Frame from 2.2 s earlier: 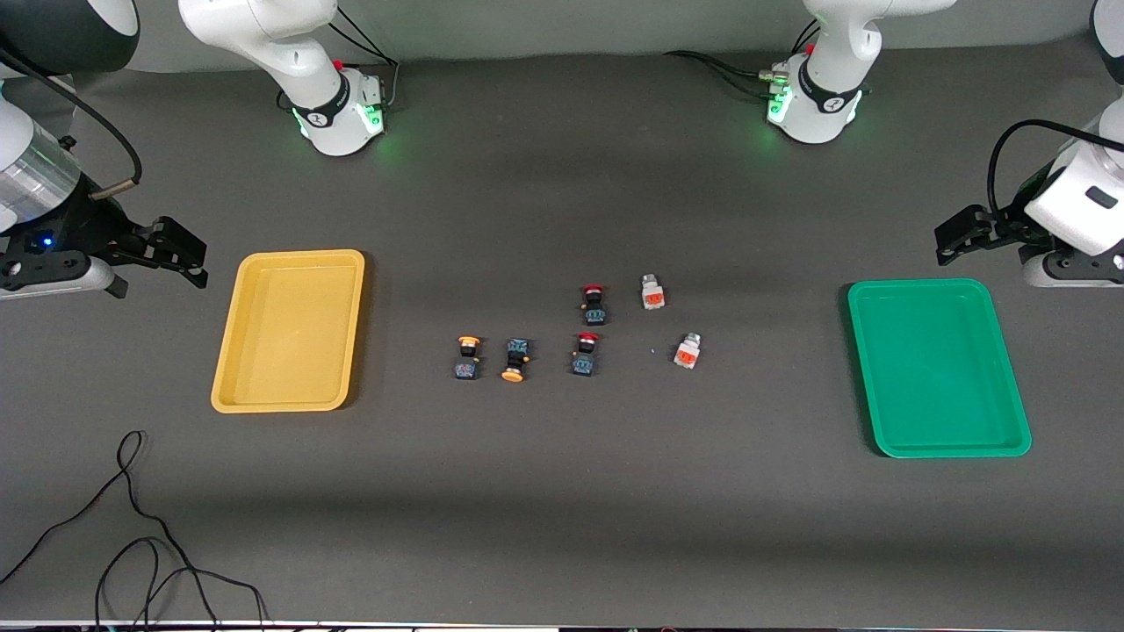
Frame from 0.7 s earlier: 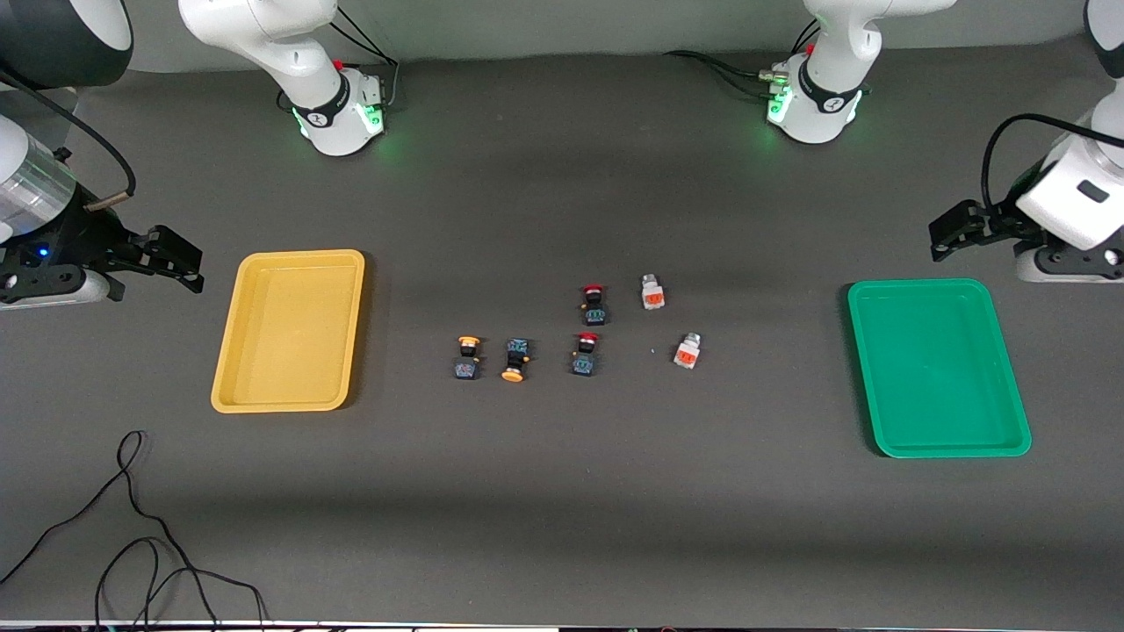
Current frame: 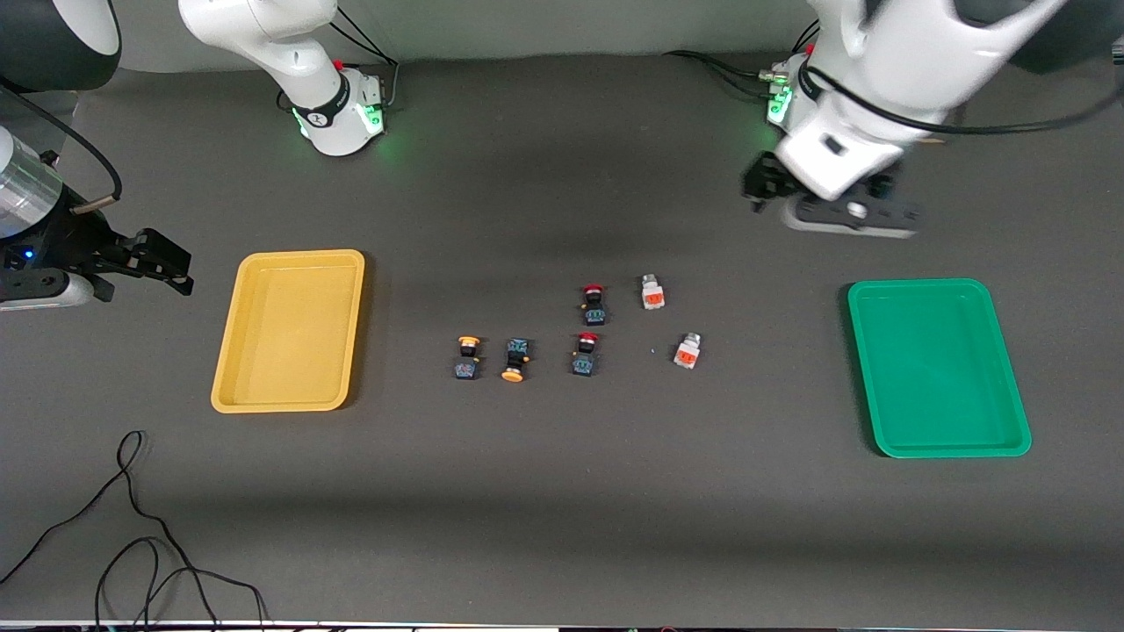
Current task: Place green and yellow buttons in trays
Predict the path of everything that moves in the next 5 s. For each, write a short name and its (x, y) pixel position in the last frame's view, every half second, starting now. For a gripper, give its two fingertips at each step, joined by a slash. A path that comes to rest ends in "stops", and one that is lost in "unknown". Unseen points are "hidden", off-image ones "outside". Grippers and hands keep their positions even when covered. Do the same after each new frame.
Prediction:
black button with yellow cap: (467, 358) (467, 358) (467, 358) (467, 358) (467, 358) (467, 358) (467, 358) (470, 358) (474, 358) (461, 350) (394, 335)
white and orange button: (652, 291) (652, 291) (652, 291) (652, 291) hidden hidden hidden hidden hidden hidden (937, 317)
robot's left gripper: (760, 207)/(830, 211) (668, 162)/(735, 160) (641, 194)/(701, 189) (629, 251)/(680, 246) (628, 280)/(675, 277) (627, 292)/(671, 290) (637, 298)/(667, 295) (643, 303)/(662, 301) (690, 271)/(714, 267) (861, 302)/(887, 299) (927, 328)/(951, 325)
robot's right gripper: (115, 295)/(188, 290) (120, 298)/(192, 292) (150, 286)/(220, 278) (254, 283)/(319, 278) (345, 320)/(403, 318) (405, 350)/(455, 350) (436, 356)/(483, 358) (445, 360)/(490, 363) (447, 367)/(484, 369) (456, 371)/(476, 372) (389, 344)/(411, 348)

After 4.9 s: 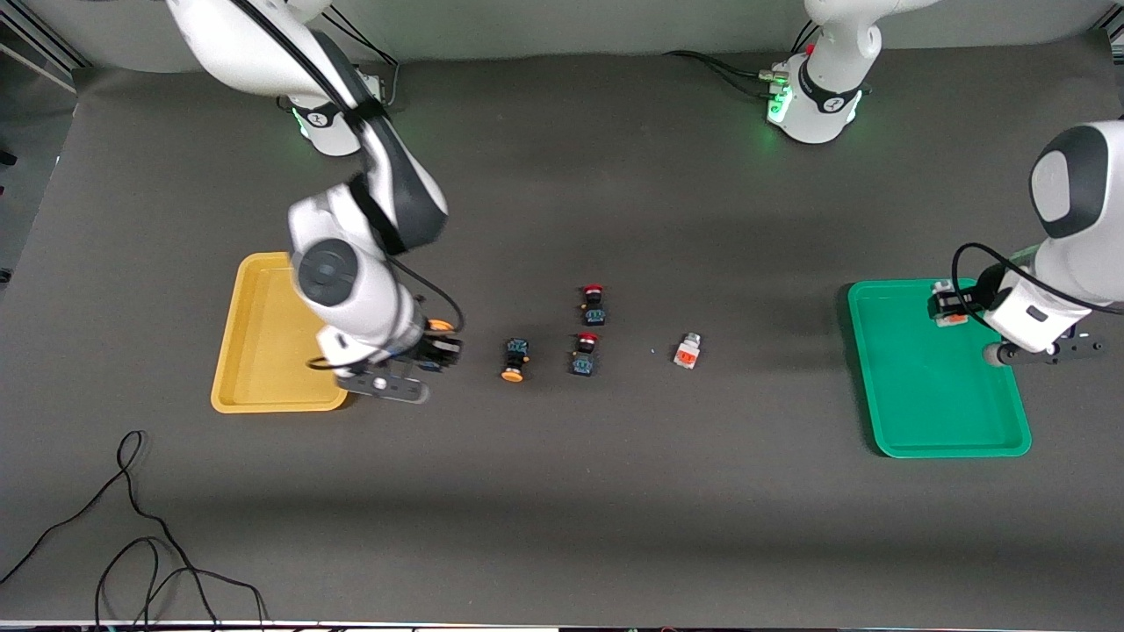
black button with yellow cap: (437, 342) (318, 326) (282, 336) (291, 339) (305, 340) stops
white and orange button: (948, 304) (914, 341) (893, 348) stops
robot's left gripper: (933, 313)/(958, 310) (900, 354)/(921, 351) (887, 361)/(912, 358) (910, 363)/(960, 356) (896, 346)/(956, 348) (731, 318)/(787, 333) (667, 317)/(715, 335) (667, 336)/(712, 352) (666, 344)/(701, 357) (685, 357)/(705, 363) (714, 362)/(735, 366)
robot's right gripper: (424, 358)/(446, 361) (284, 334)/(308, 337) (267, 348)/(289, 347) (291, 349)/(310, 348) (297, 351)/(317, 350) (286, 350)/(331, 348) (269, 338)/(320, 338) (335, 342)/(388, 350) (433, 347)/(484, 355) (470, 362)/(518, 369) (490, 369)/(533, 375)

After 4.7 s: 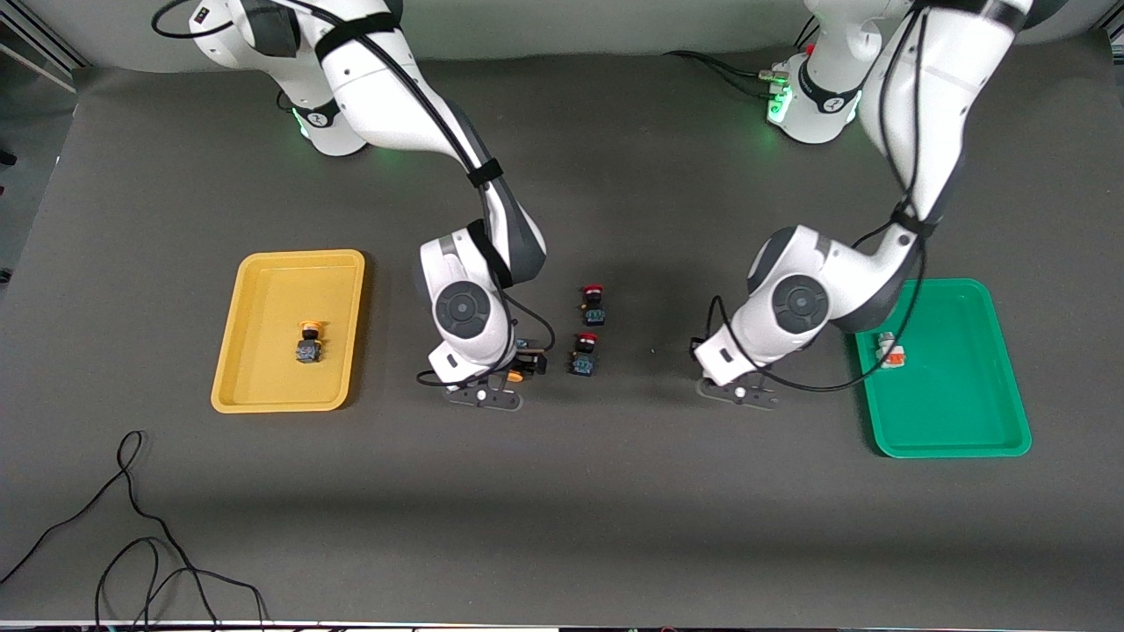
black button with yellow cap: (518, 360) (493, 352) (468, 344) (404, 336) (269, 332) (221, 335) (235, 336) (272, 346) stops
white and orange button: hidden hidden hidden hidden hidden hidden (907, 325) (938, 330) (972, 345) (968, 353) (962, 356)
robot's left gripper: (705, 363)/(725, 367) (714, 362)/(735, 366) (714, 362)/(735, 366) (714, 362)/(735, 366) (720, 360)/(742, 363) (737, 357)/(760, 359) (884, 329)/(910, 327) (922, 334)/(947, 334) (958, 350)/(981, 350) (961, 355)/(985, 355) (986, 363)/(1039, 362)
robot's right gripper: (483, 364)/(529, 370) (495, 372)/(527, 377) (495, 371)/(515, 375) (391, 345)/(415, 349) (253, 347)/(277, 345) (215, 353)/(237, 350) (230, 351)/(250, 347) (265, 358)/(284, 356) (254, 363)/(294, 357) (206, 359)/(254, 350) (185, 319)/(247, 319)

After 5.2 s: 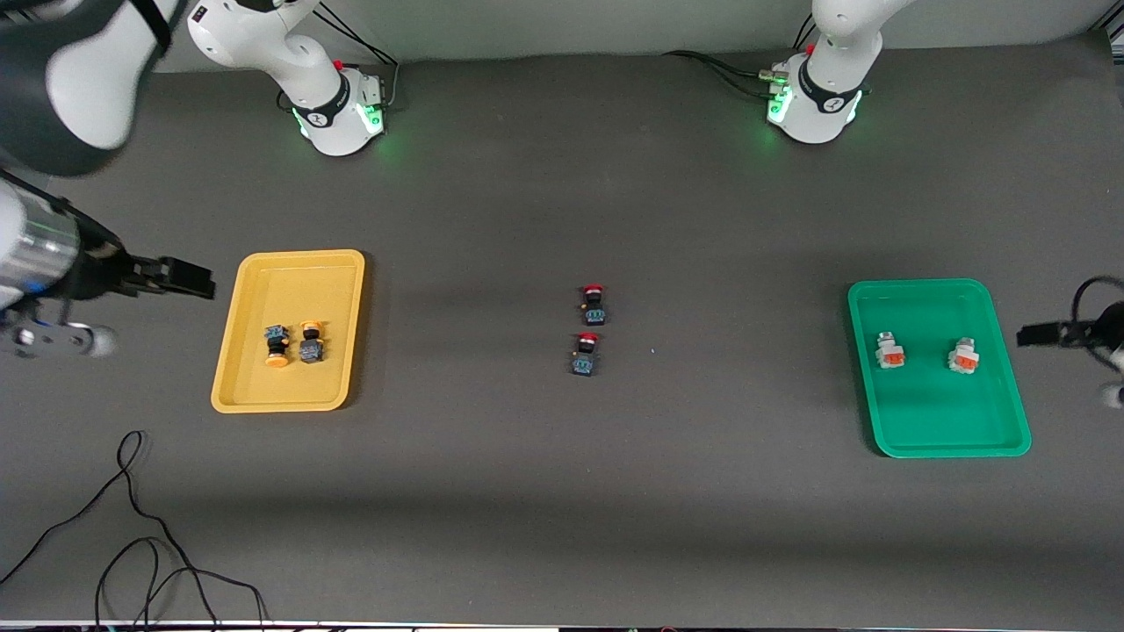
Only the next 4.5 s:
robot's left gripper: (1020, 341)/(1084, 341) (1019, 281)/(1101, 289) (943, 267)/(1024, 273) (951, 267)/(1031, 270) (953, 266)/(1032, 268) (952, 267)/(1029, 269) (954, 263)/(1031, 266) stops
robot's right gripper: (145, 291)/(215, 293) (104, 280)/(173, 285) (115, 281)/(184, 286) (131, 286)/(203, 285) (121, 275)/(193, 273) (132, 261)/(201, 256) (144, 248)/(210, 243) (147, 248)/(213, 243) (138, 265)/(207, 261) (95, 255)/(169, 251)

